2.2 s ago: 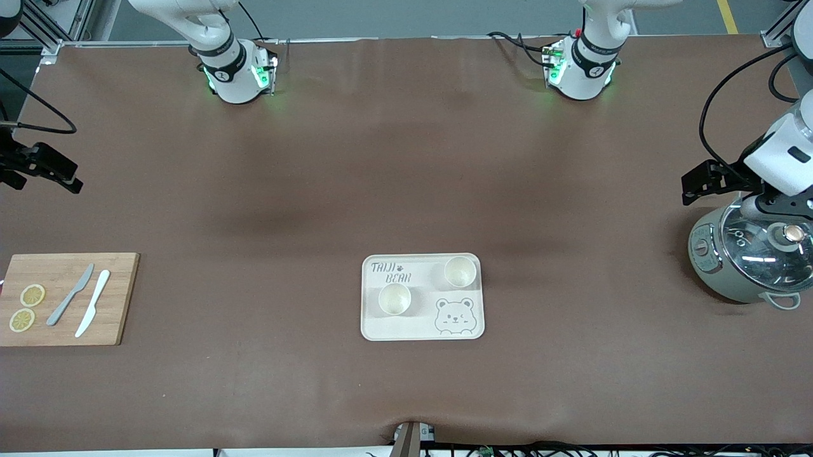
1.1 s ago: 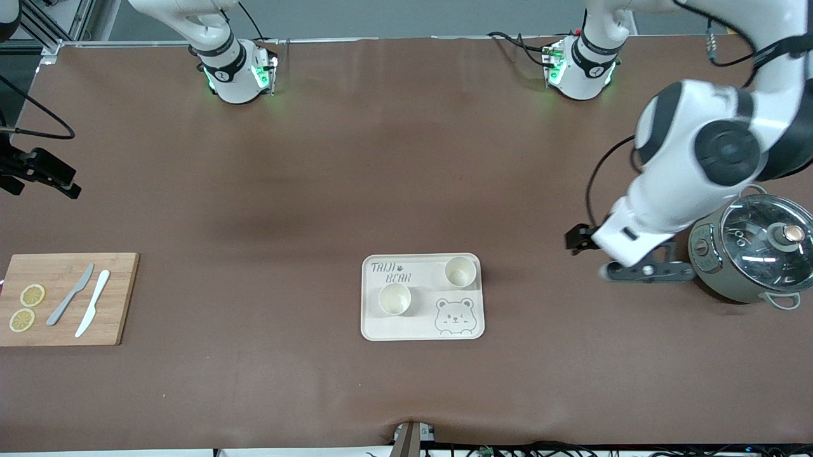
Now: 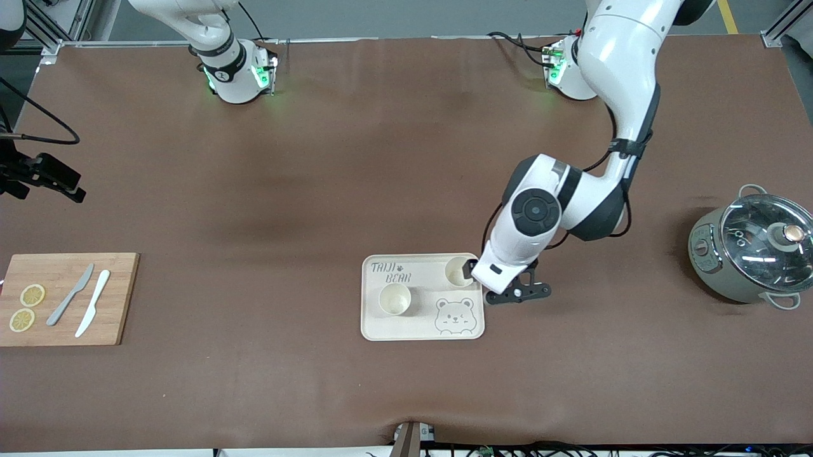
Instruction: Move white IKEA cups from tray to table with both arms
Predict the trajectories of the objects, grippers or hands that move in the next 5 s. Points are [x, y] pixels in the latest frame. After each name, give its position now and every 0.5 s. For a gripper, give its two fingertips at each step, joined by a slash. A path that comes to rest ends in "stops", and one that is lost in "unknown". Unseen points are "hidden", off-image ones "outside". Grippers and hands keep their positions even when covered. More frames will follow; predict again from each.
white cup: [460, 272] [460, 272] [460, 272] [460, 272] [460, 272] [461, 272] [475, 269] [515, 255] [562, 234] [588, 223] [591, 226]
robot's left gripper: [474, 277]/[512, 271] [465, 276]/[501, 270] [462, 274]/[497, 268] [461, 273]/[496, 268] [460, 273]/[492, 268] [472, 271]/[479, 270] [480, 274]/[481, 274] [527, 256]/[528, 256] [576, 234]/[578, 234] [611, 224]/[612, 224] [602, 230]/[604, 230]
robot's right gripper: [29, 195]/[81, 198] [30, 195]/[81, 198] [29, 195]/[80, 198] [29, 195]/[80, 198] [32, 197]/[83, 200] [55, 206]/[102, 208] [119, 214]/[165, 219] [220, 253]/[261, 263] [291, 284]/[329, 295] [322, 294]/[358, 305] [346, 296]/[379, 306]

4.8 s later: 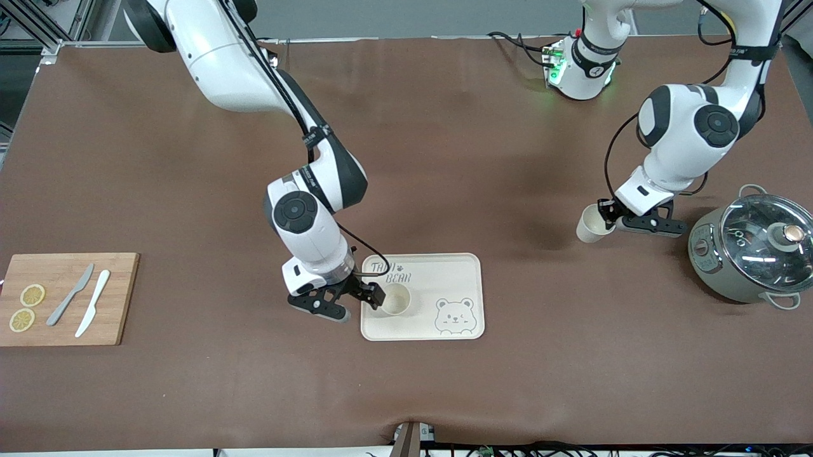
white cup: [395, 300] [395, 300] [395, 300] [395, 300] [395, 299] [393, 296] [381, 297] [324, 288] [216, 267] [184, 271] [193, 280]
robot's left gripper: [608, 227]/[609, 227] [598, 234]/[600, 234] [600, 234]/[601, 234] [597, 233]/[600, 234] [590, 236]/[616, 241] [594, 236]/[629, 242] [648, 239]/[692, 244] [671, 230]/[720, 233] [681, 232]/[733, 234] [681, 223]/[735, 226] [666, 203]/[721, 211]
robot's right gripper: [340, 296]/[374, 305] [354, 296]/[387, 304] [358, 294]/[391, 302] [359, 292]/[392, 299] [370, 294]/[390, 297] [382, 296]/[383, 297] [384, 300]/[385, 300] [320, 290]/[322, 290] [200, 269]/[202, 269] [171, 278]/[173, 278] [181, 287]/[182, 287]

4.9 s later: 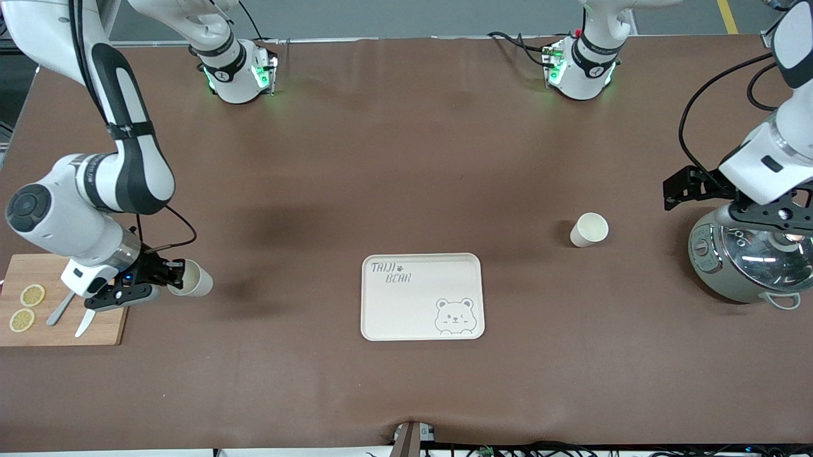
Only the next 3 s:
white cup: [189, 278] [208, 288] [214, 292] stops
robot's right gripper: [178, 285]/[179, 285] [197, 295]/[198, 295] [206, 300]/[207, 299] [200, 303]/[214, 299] [163, 304]/[199, 296] [99, 270]/[140, 261] [19, 188]/[74, 185]

